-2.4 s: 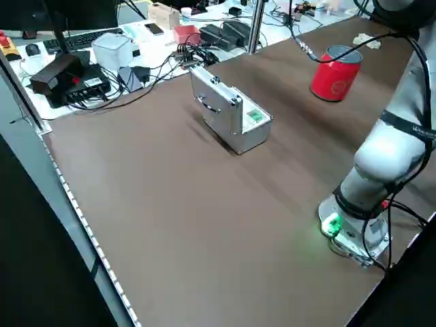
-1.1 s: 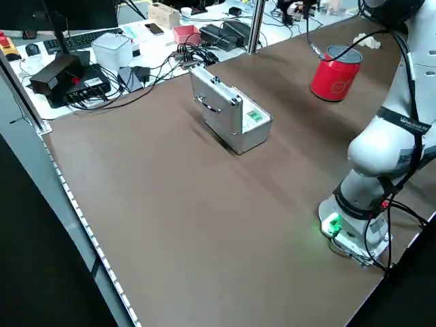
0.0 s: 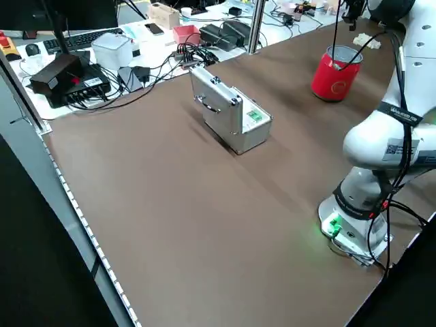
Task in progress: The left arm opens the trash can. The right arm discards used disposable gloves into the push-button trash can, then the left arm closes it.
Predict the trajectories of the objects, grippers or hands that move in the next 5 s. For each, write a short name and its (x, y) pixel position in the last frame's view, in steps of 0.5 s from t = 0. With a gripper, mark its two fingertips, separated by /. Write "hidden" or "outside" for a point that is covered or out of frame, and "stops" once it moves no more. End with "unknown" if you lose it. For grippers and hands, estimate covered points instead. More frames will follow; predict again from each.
white disposable gloves: (367, 41) (367, 41) (367, 41) (367, 41) (367, 41) (367, 41) (368, 41) (369, 41) (368, 38) (366, 29) (364, 21)
left gripper: (351, 30)/(354, 29) (350, 38)/(354, 37) (350, 43)/(353, 43) (349, 47)/(353, 47) (349, 49)/(352, 49) (347, 49)/(351, 48) (340, 36)/(347, 33) (333, 23)/(342, 19) (316, 15)/(328, 9) (283, 12)/(300, 6) (251, 9)/(272, 3)
right gripper: (375, 15)/(391, 20) (368, 27)/(385, 32) (366, 33)/(381, 38) (365, 36)/(379, 42) (365, 37)/(379, 43) (365, 38)/(378, 43) (367, 38)/(376, 41) (368, 38)/(374, 40) (368, 34)/(372, 36) (366, 25)/(370, 27) (364, 16)/(369, 18)

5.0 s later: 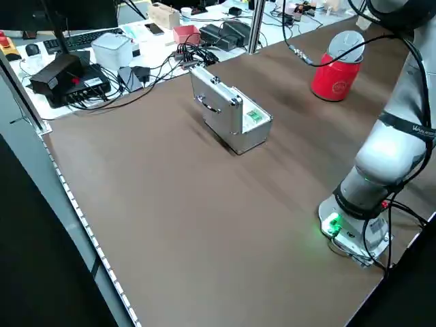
white disposable gloves: (364, 21) (364, 24) (363, 27) (363, 30) (364, 33) (365, 36) (363, 40) (359, 44) (356, 46) hidden hidden
left gripper: (251, 9)/(272, 3) (246, 10)/(266, 3) (240, 10)/(261, 4) (235, 11)/(256, 5) (240, 11)/(261, 5) (244, 12)/(266, 6) (243, 13)/(265, 8) (245, 13)/(267, 8) (248, 14)/(270, 8) (249, 15)/(271, 10) (250, 17)/(272, 12)
right gripper: (364, 16)/(369, 18) (363, 18)/(367, 20) (362, 20)/(366, 22) (361, 23)/(365, 25) (360, 27)/(364, 28) (360, 30)/(364, 32) (357, 34)/(361, 35) (354, 38)/(358, 39) (351, 41)/(355, 42) (348, 43)/(355, 44) (346, 44)/(354, 46)

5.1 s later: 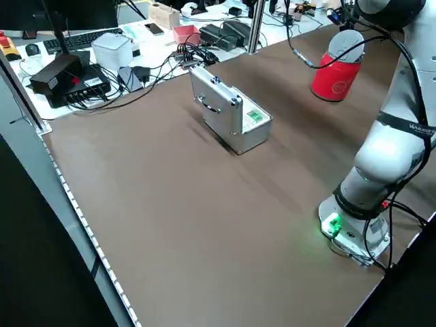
left gripper: (251, 18)/(272, 13) (256, 18)/(277, 13) (262, 18)/(283, 14) (277, 18)/(295, 15) (311, 18)/(321, 16) (339, 19)/(343, 18) (346, 26)/(350, 26) (347, 27)/(350, 27) (346, 28)/(350, 27) (346, 29)/(349, 28) (346, 35)/(349, 34)
right gripper: (345, 45)/(354, 47) (344, 42)/(356, 44) (342, 39)/(357, 42) (341, 37)/(358, 40) outside outside outside outside outside outside outside

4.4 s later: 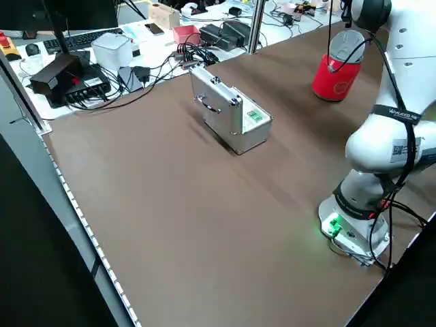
left gripper: (346, 28)/(349, 27) (346, 34)/(349, 33) (348, 37)/(351, 36) (349, 39)/(352, 38) (349, 42)/(353, 41) (349, 45)/(353, 45) (349, 48)/(352, 47) (348, 49)/(351, 49) stops

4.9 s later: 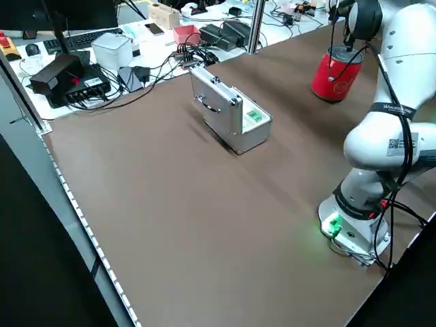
left gripper: (347, 52)/(351, 51) (347, 52)/(351, 51) (347, 52)/(351, 51) (347, 52)/(351, 51) (347, 52)/(351, 51) (347, 51)/(351, 51) (345, 49)/(349, 49) (340, 45)/(344, 44) (335, 40)/(339, 39) (317, 34)/(325, 31) (286, 26)/(302, 19)

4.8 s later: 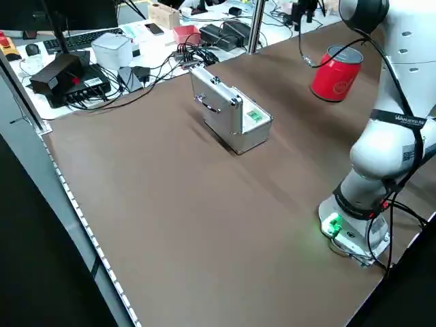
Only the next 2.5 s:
left gripper: (296, 31)/(310, 22) (271, 20)/(289, 13) (246, 9)/(268, 3) outside outside outside

